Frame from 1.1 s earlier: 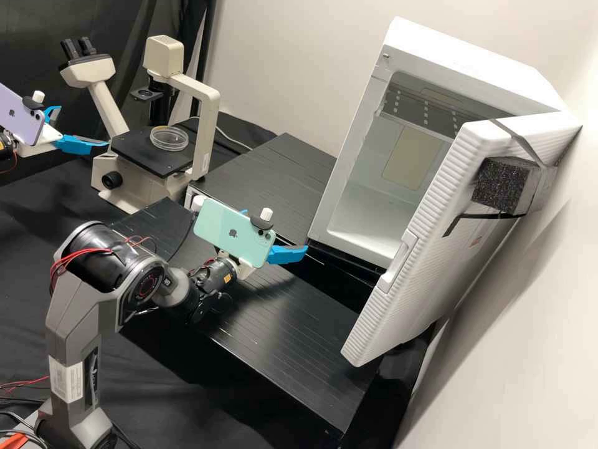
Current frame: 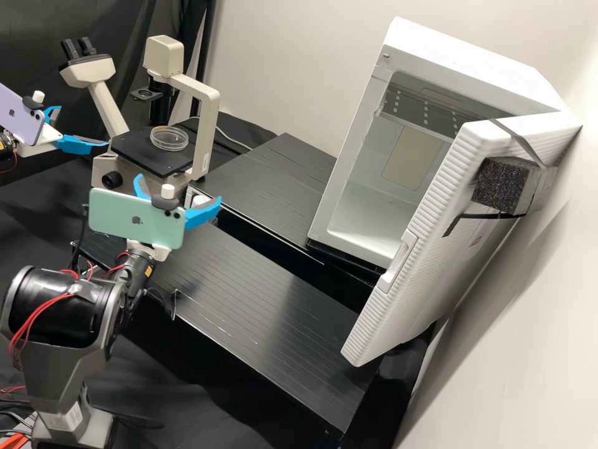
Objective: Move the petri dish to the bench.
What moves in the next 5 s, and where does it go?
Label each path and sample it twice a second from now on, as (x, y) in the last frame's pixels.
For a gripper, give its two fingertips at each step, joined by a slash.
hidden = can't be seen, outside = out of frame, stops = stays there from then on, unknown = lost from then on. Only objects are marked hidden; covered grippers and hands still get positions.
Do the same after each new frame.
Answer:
robot's right gripper: (221, 204)/(133, 179) (184, 156)/(93, 145) (176, 140)/(89, 128) (186, 139)/(106, 123) (188, 138)/(112, 120) (191, 149)/(119, 131) (194, 155)/(126, 130) (198, 154)/(131, 132) (200, 148)/(135, 129) (197, 148)/(132, 129) (197, 155)/(133, 137)

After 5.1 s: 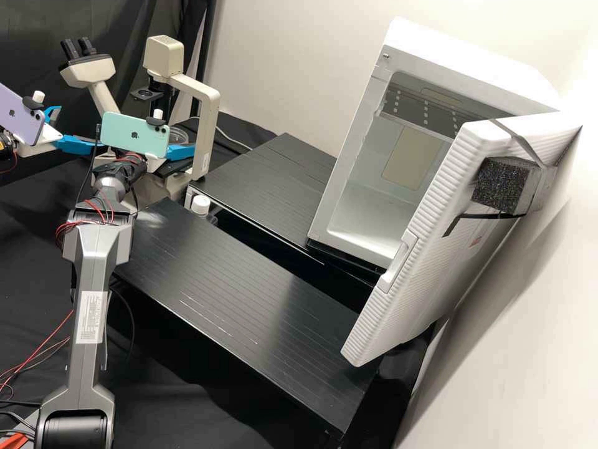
clear petri dish: (169, 138) (169, 138) (169, 138) (168, 138) (169, 141) (169, 143) (177, 157) (206, 206) (232, 260) (236, 272) (235, 274)
robot's right gripper: (197, 157)/(133, 137) (191, 155)/(141, 140) (190, 157)/(139, 142) (190, 157)/(139, 142) (191, 156)/(140, 141) (195, 143)/(138, 130) (204, 155)/(142, 142) (230, 212)/(167, 191) (264, 279)/(209, 247) (262, 285)/(208, 251) (265, 293)/(195, 250)

